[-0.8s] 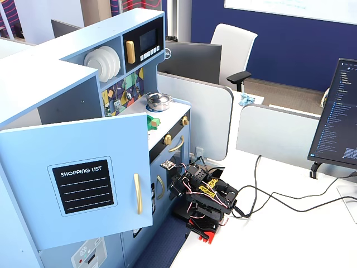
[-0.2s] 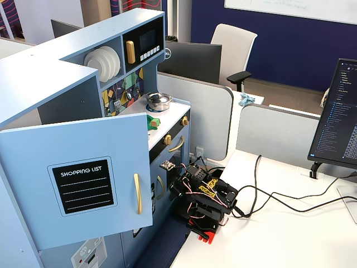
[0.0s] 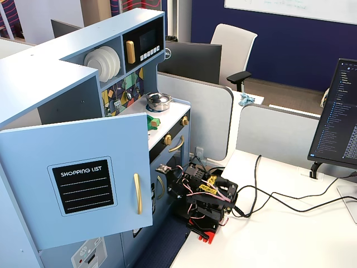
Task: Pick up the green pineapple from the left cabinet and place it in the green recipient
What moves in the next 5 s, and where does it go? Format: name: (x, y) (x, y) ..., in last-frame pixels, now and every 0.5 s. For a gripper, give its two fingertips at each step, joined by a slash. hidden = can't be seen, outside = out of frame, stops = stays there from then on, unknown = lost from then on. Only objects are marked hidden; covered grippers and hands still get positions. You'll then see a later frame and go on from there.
black robot gripper: (169, 200)/(170, 198) (145, 197)/(145, 192) (126, 193)/(127, 185) (110, 190)/(112, 179) (96, 188)/(99, 177) (89, 187)/(91, 180) (94, 185)/(95, 179) (102, 181)/(104, 175) (123, 162)/(125, 155) (126, 126)/(130, 121) (116, 114)/(121, 109)

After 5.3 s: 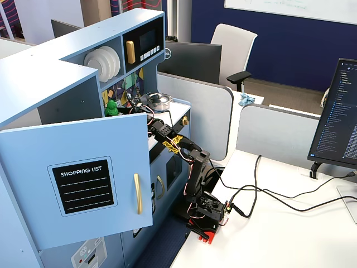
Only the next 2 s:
black robot gripper: (109, 116)/(114, 111) (113, 120)/(117, 111) (129, 142)/(132, 134) (148, 168)/(150, 163) (167, 195)/(168, 192)

